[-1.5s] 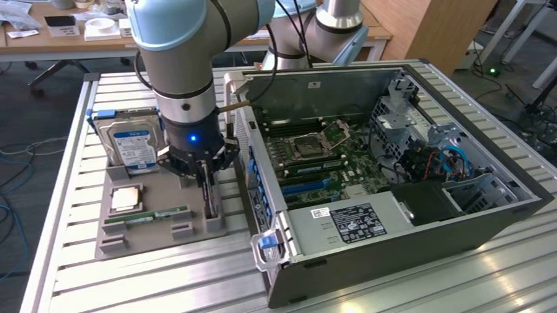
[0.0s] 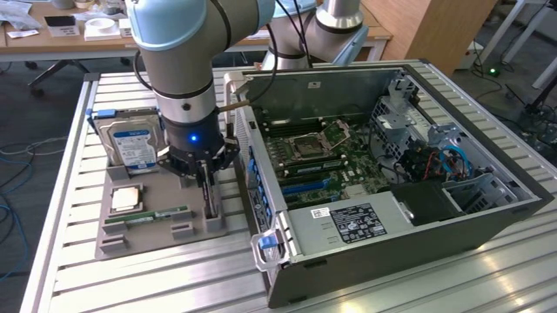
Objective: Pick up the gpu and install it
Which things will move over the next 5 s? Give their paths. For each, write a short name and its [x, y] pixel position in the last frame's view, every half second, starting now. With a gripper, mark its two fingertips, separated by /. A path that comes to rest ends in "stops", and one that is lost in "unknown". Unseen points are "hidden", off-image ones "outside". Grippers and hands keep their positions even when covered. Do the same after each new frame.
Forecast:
graphics card: [207, 187] [207, 186] [207, 184] [207, 180] [205, 175] [204, 167] [203, 158] [201, 149] [200, 140] [199, 129] [198, 122]
gripper: [210, 179]/[201, 181] [210, 179]/[201, 181] [210, 178]/[201, 179] [210, 174]/[201, 175] [209, 168]/[200, 170] [208, 161]/[199, 163] [208, 153]/[197, 154] [207, 144]/[196, 145] [205, 134]/[195, 135] [204, 123]/[193, 124] [203, 114]/[192, 115]

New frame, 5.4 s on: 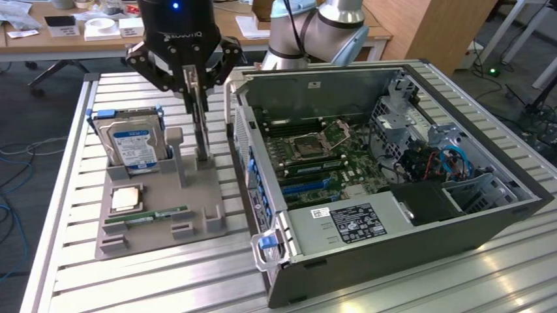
graphics card: [198, 116] [197, 113] [197, 111] [197, 110] [197, 109] [200, 108] [205, 107] [214, 106] [225, 105] [238, 103] [252, 101]
gripper: [203, 109]/[191, 110] [203, 105]/[191, 107] [202, 104]/[190, 106] [202, 104]/[190, 105] [202, 102]/[190, 104] [203, 102]/[191, 104] [209, 102]/[197, 103] [216, 101]/[205, 102] [226, 100]/[215, 102] [238, 99]/[227, 101] [251, 98]/[240, 99]

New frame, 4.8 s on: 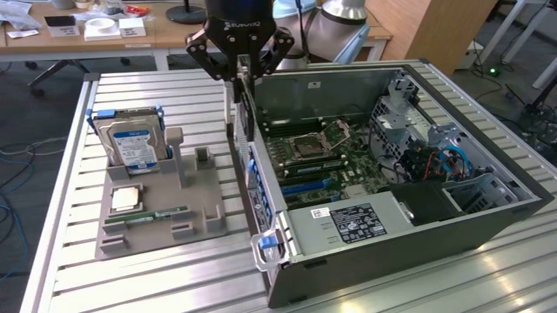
graphics card: [245, 102] [261, 101] [275, 99] [290, 98] [304, 96] [318, 95] [330, 93] [343, 92] [355, 90] [366, 88] [377, 87]
gripper: [246, 98]/[235, 100] [259, 97]/[248, 99] [273, 96]/[263, 97] [287, 95]/[276, 96] [300, 94]/[290, 95] [314, 93]/[304, 94] [327, 92]/[317, 93] [339, 90]/[330, 92] [352, 89]/[343, 90] [364, 88]/[355, 89] [375, 87]/[367, 88]

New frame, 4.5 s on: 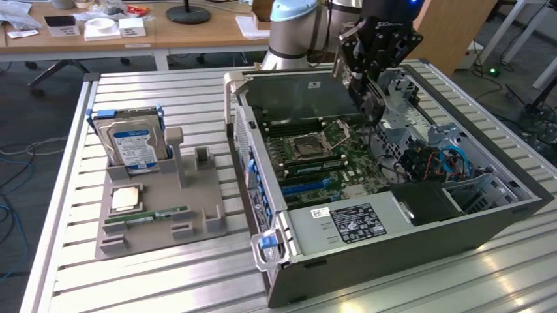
graphics card: [366, 88] [377, 87] [386, 86] [391, 85] [396, 84] [400, 83] stops
gripper: [364, 88]/[355, 89] [375, 87]/[367, 88] [387, 86]/[378, 87] [398, 85]/[389, 86] [400, 85]/[392, 86] stops

